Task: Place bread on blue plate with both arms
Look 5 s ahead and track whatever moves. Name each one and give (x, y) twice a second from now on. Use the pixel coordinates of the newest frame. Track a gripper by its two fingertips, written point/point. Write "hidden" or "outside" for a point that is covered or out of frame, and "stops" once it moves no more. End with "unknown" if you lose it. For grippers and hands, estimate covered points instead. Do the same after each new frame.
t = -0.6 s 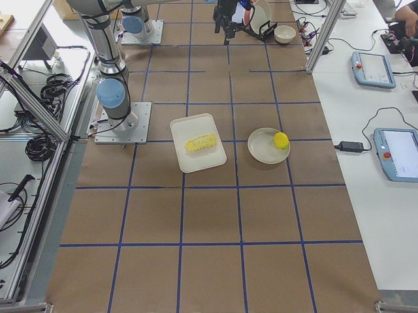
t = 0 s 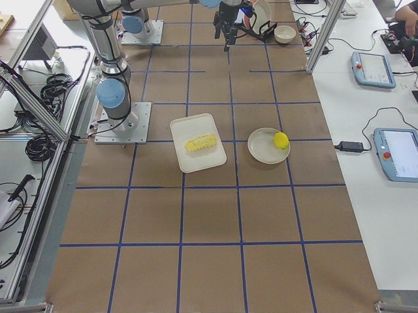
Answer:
yellow ridged bread: (201, 142) (201, 142) (201, 142) (201, 142) (201, 142) (201, 137) (202, 114) (201, 92) (197, 70) (193, 48) (193, 48)
blue plate: (234, 12) (234, 12) (234, 12) (234, 12) (234, 12) (234, 12) (234, 11) (234, 9) (234, 6) (234, 2) (232, 15)
left gripper: (226, 51)/(217, 38) (219, 83)/(211, 70) (213, 116)/(204, 102) (207, 139)/(201, 127) (208, 144)/(204, 134) (209, 139)/(206, 131) (210, 114)/(210, 108) (208, 90)/(209, 85) (203, 68)/(205, 64) (198, 47)/(201, 42) (198, 47)/(201, 42)

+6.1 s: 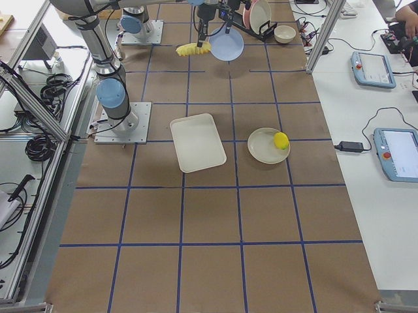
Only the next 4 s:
yellow ridged bread: (193, 49) (209, 55) (223, 60) (230, 61) (236, 64) stops
blue plate: (226, 44) (227, 59) (228, 68) stops
left gripper: (199, 47)/(202, 42) (215, 54)/(217, 49) (228, 58)/(230, 54) (235, 60)/(238, 56) (239, 61)/(243, 58) (233, 62)/(237, 59) (227, 63)/(230, 59) (222, 65)/(224, 61) (219, 68)/(221, 64)

